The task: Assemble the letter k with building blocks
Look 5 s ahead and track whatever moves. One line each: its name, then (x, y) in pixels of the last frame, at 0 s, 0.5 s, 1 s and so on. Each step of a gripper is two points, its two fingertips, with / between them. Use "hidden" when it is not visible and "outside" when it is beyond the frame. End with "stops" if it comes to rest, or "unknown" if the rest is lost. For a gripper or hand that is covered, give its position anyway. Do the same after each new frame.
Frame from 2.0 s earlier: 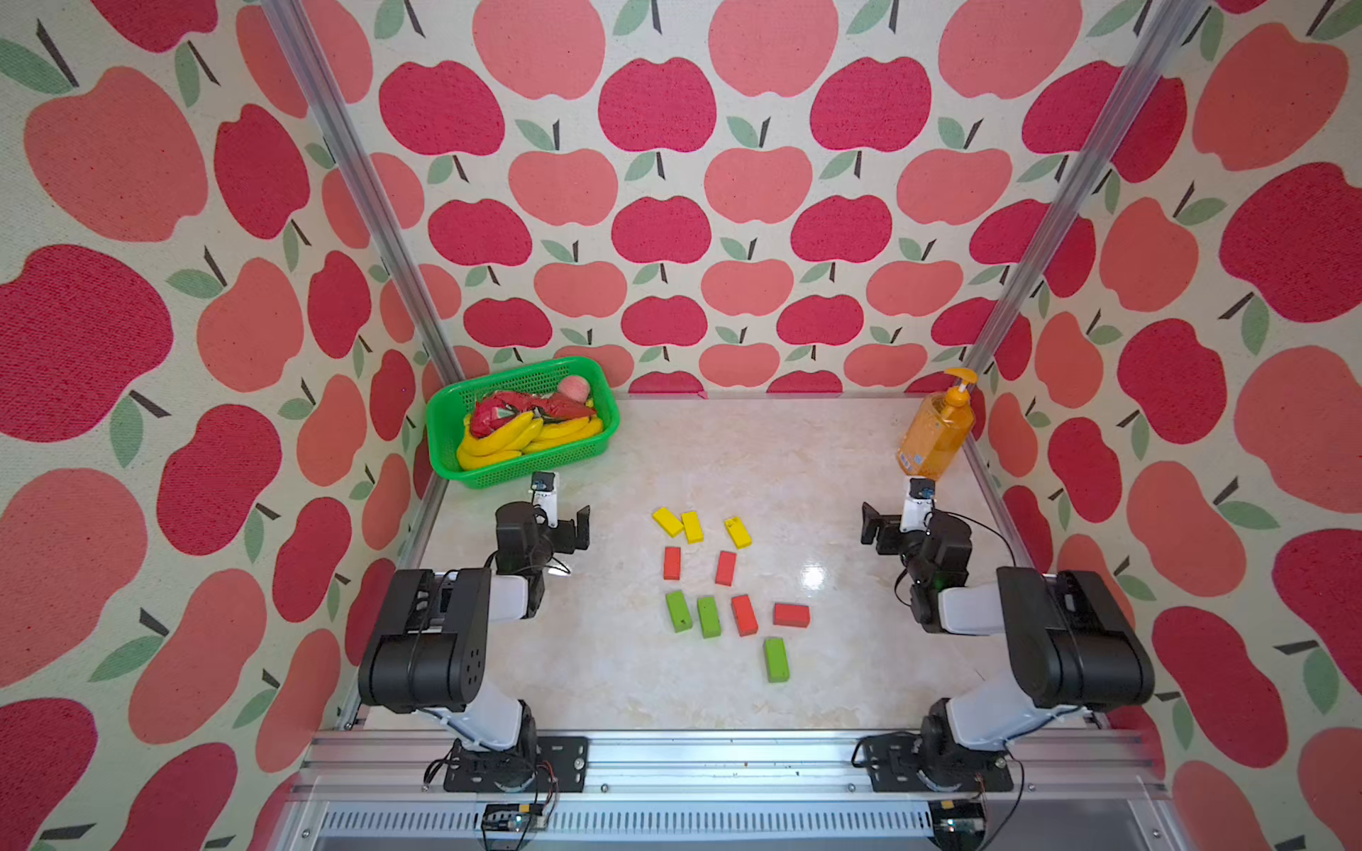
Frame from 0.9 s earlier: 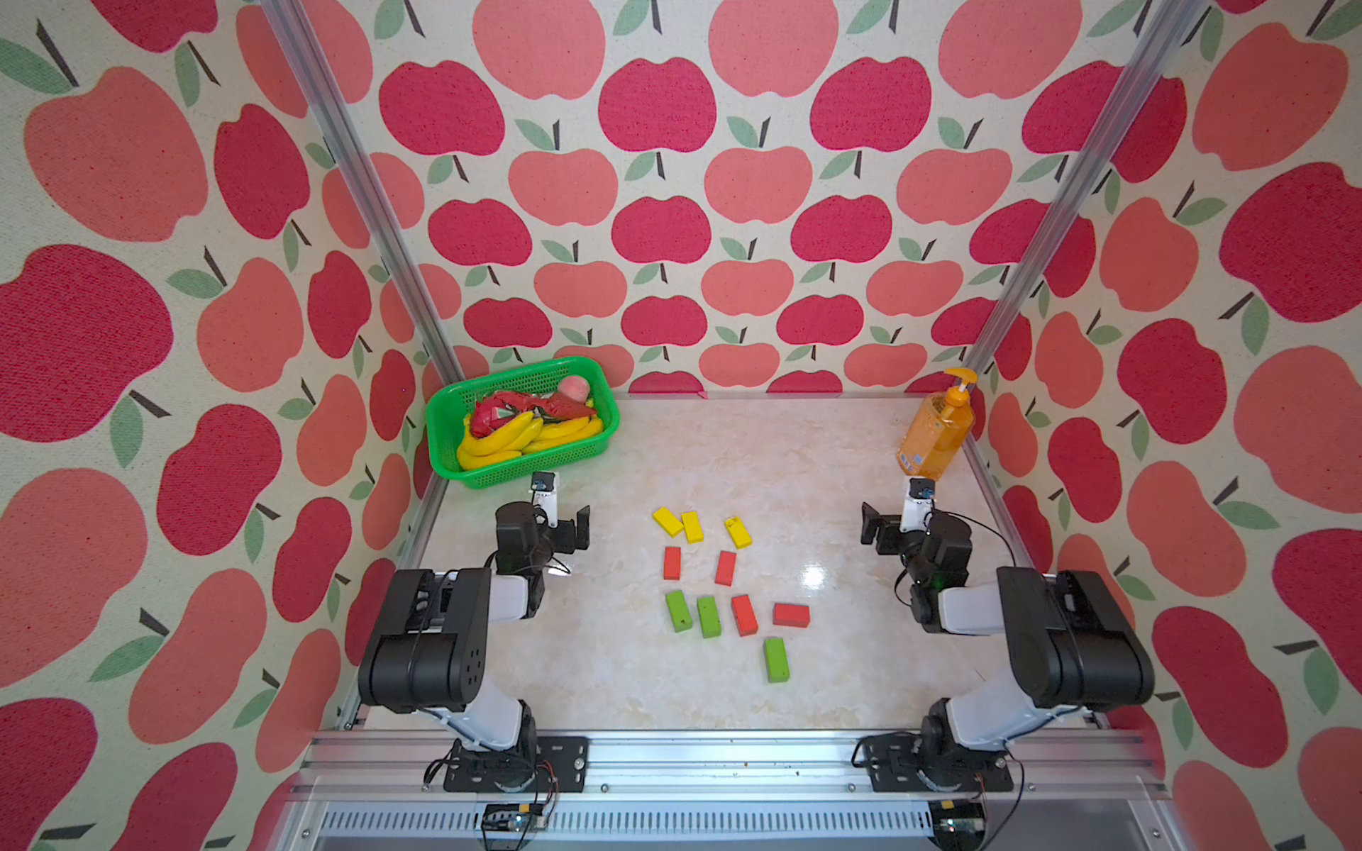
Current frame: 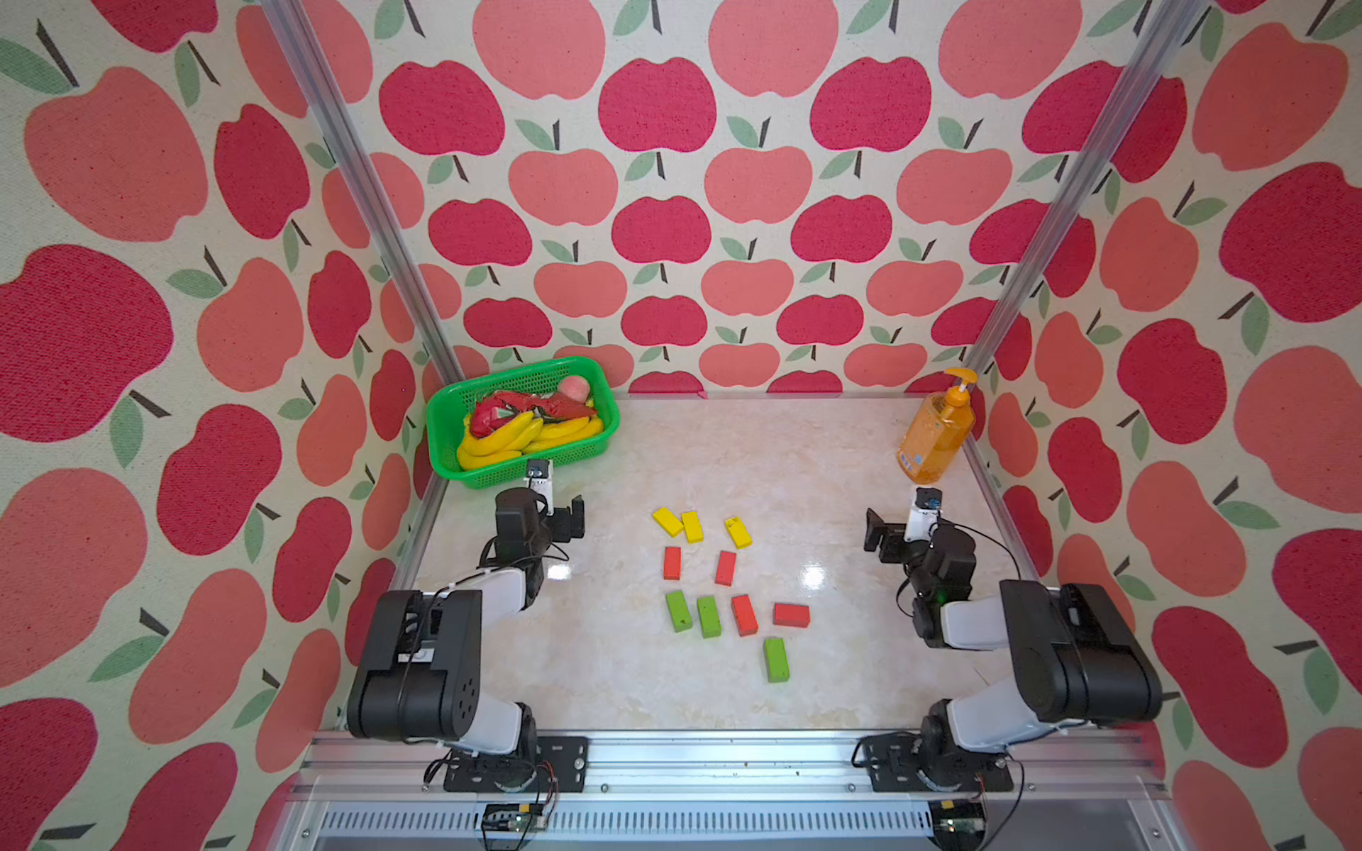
yellow block: (666, 519) (666, 519) (666, 519) (666, 519) (666, 519) (666, 519) (660, 522) (649, 523) (632, 513) (624, 500) (625, 501)
robot's left gripper: (531, 496)/(580, 499) (571, 455)/(613, 455) (633, 519)/(663, 508) (661, 527)/(683, 515) (659, 530)/(680, 520) (660, 530)/(680, 519) (661, 531)/(675, 525) (647, 531)/(662, 529) (626, 518)/(641, 520) (617, 502)/(631, 503) (622, 508)/(637, 507)
robot's right gripper: (871, 507)/(920, 507) (841, 463)/(893, 459) (767, 515)/(809, 513) (729, 547)/(762, 541) (726, 557)/(755, 549) (726, 559)/(754, 550) (725, 562)/(754, 552) (724, 568)/(752, 558) (716, 556)/(745, 547) stops

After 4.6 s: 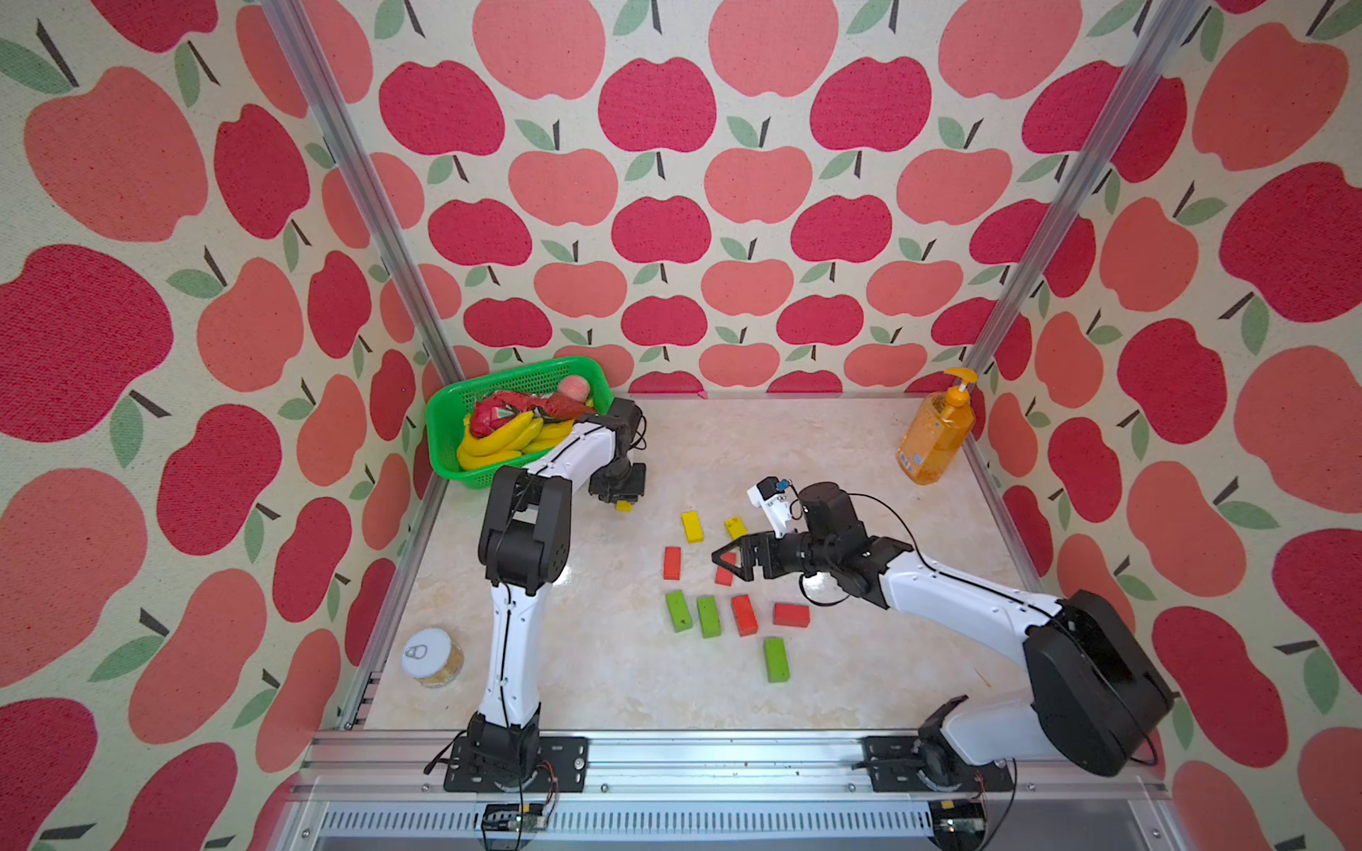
robot's left gripper: (619, 501)/(634, 501) (623, 510)/(638, 510) (623, 515)/(638, 514) (621, 517)/(641, 516) (619, 520)/(643, 519) (612, 502)/(660, 506) (640, 494)/(691, 498) (659, 528)/(707, 524) (667, 533)/(712, 526) stops
robot's right gripper: (714, 557)/(744, 549) (712, 555)/(741, 547) (709, 558)/(738, 550) (708, 560)/(737, 551) (708, 559)/(737, 550) (708, 559)/(736, 550) (705, 561)/(734, 550) (717, 577)/(746, 561) (744, 573)/(774, 561) stops

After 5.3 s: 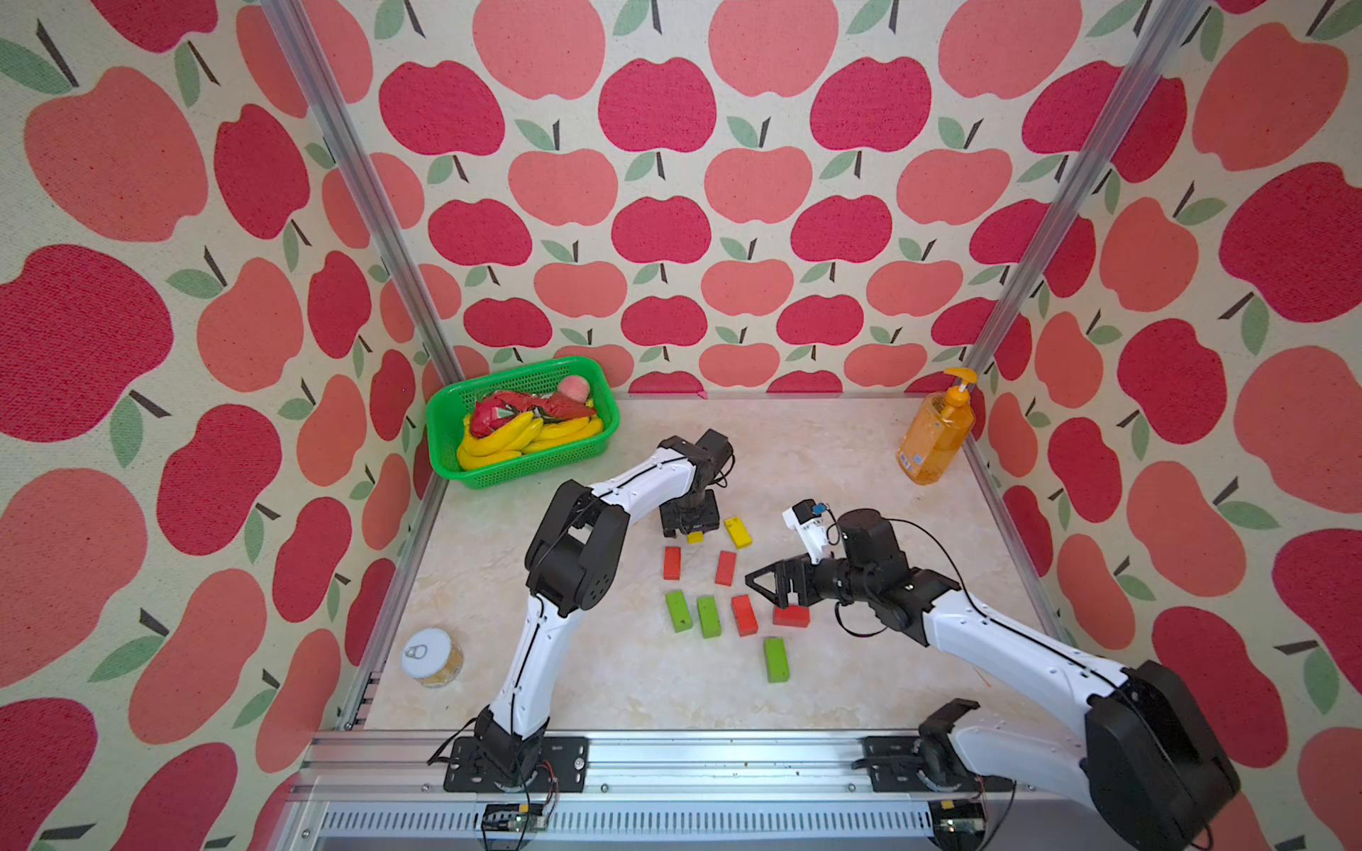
yellow block: (692, 525) (687, 528) (683, 528) (659, 528) (635, 533) stops
robot's left gripper: (676, 535)/(704, 530) (678, 534)/(693, 532) (675, 532)/(690, 531) (659, 518)/(675, 518) (627, 534)/(643, 534) stops
robot's right gripper: (748, 579)/(778, 568) (747, 579)/(777, 569) (744, 577)/(773, 569) (728, 556)/(759, 555) (702, 536)/(733, 540) stops

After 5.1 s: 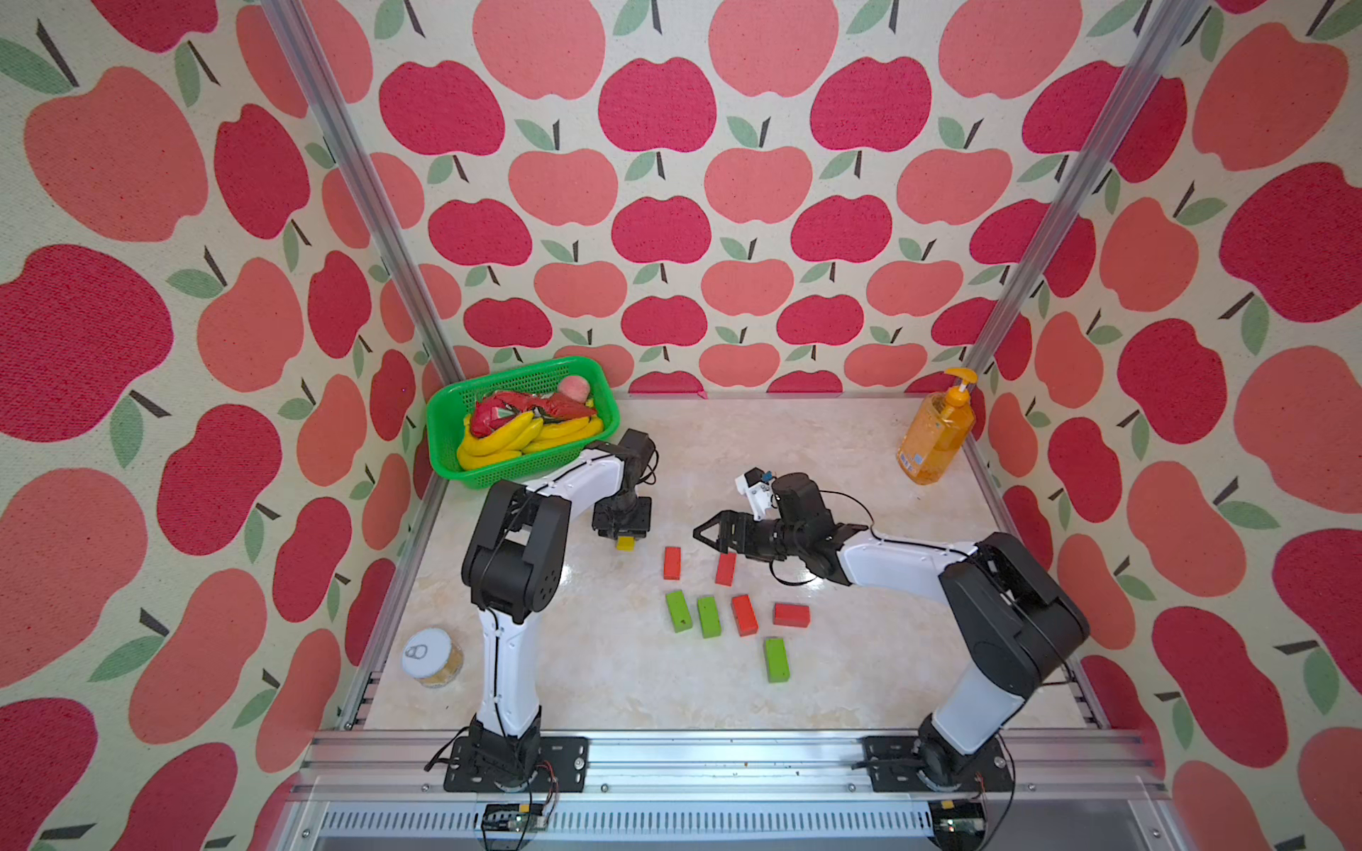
robot's left gripper: (617, 537)/(638, 538) (617, 537)/(637, 537) (616, 534)/(636, 534) (616, 534)/(636, 534) (614, 530)/(640, 530) (626, 492)/(676, 500) (665, 497)/(717, 499) (713, 522)/(758, 523) (718, 529)/(745, 523) (724, 536)/(749, 530) (731, 537)/(745, 534)
robot's right gripper: (696, 532)/(725, 539) (696, 532)/(725, 539) (696, 532)/(725, 539) (695, 532)/(724, 540) (695, 533)/(724, 540) (703, 532)/(733, 535) (749, 541)/(786, 530) (802, 552)/(839, 558) stops

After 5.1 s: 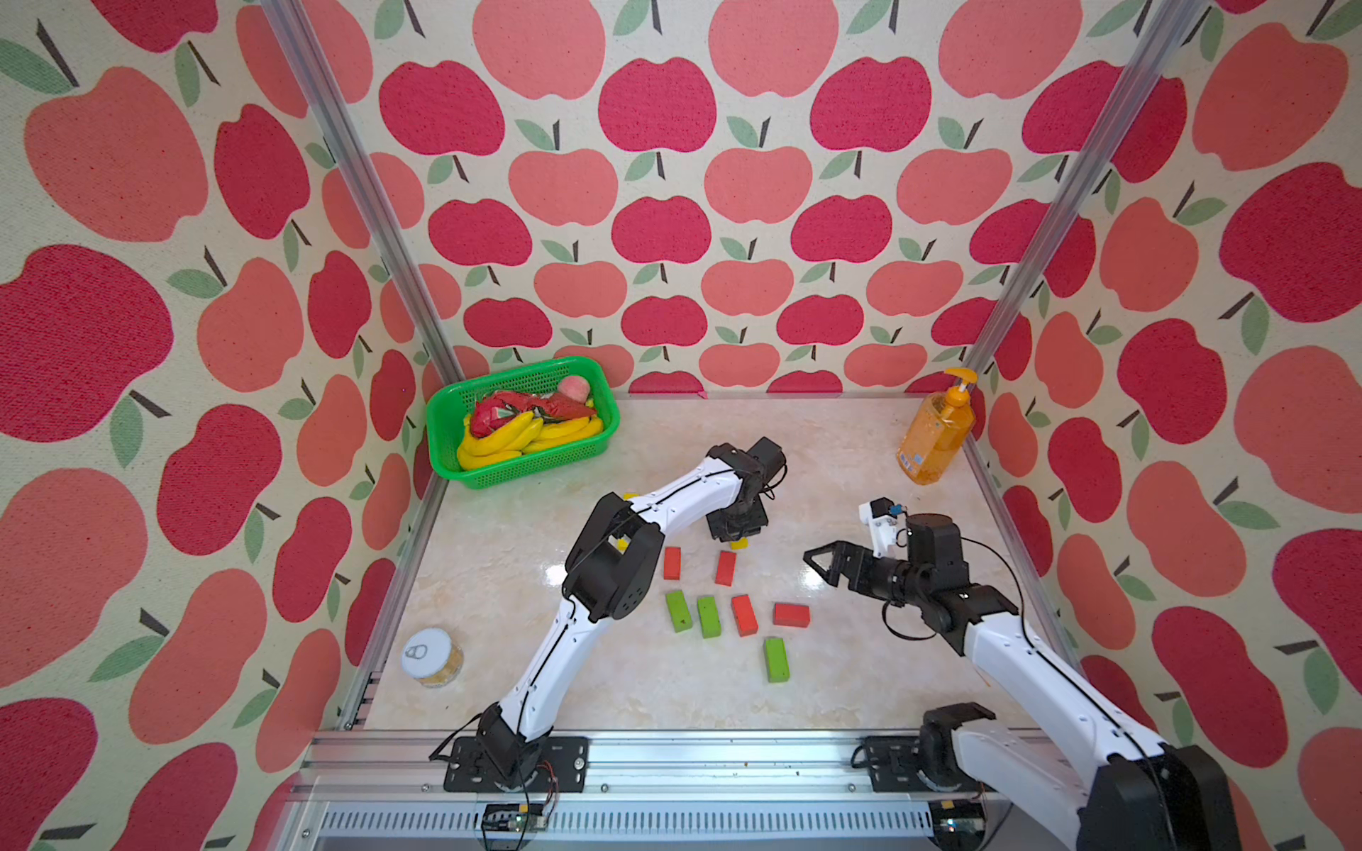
yellow block: (736, 534) (728, 523) (661, 521) (621, 560) stops
robot's left gripper: (729, 538)/(744, 534) (718, 522)/(734, 522) (649, 521)/(665, 521) (616, 560)/(633, 560) (619, 571)/(635, 570) (619, 577)/(635, 577) (619, 576)/(635, 577) stops
robot's right gripper: (807, 555)/(839, 565) (804, 555)/(835, 567) (769, 543)/(801, 553) (731, 531)/(763, 541) (720, 535)/(751, 546) stops

